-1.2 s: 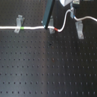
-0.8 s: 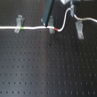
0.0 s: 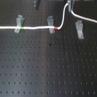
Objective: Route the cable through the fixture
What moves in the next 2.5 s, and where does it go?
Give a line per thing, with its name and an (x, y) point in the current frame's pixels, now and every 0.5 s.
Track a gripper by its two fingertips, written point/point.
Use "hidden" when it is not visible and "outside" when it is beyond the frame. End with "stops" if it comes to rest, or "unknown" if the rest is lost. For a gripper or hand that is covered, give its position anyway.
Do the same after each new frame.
white cable with colored bands: (55, 28) (55, 27) (54, 22) (54, 20) (55, 21) (55, 21)
robot gripper: (70, 12)/(72, 12) (71, 12)/(73, 11) (74, 11)/(76, 11) (74, 11)/(76, 11) (74, 13)/(76, 13) (74, 15)/(76, 15)

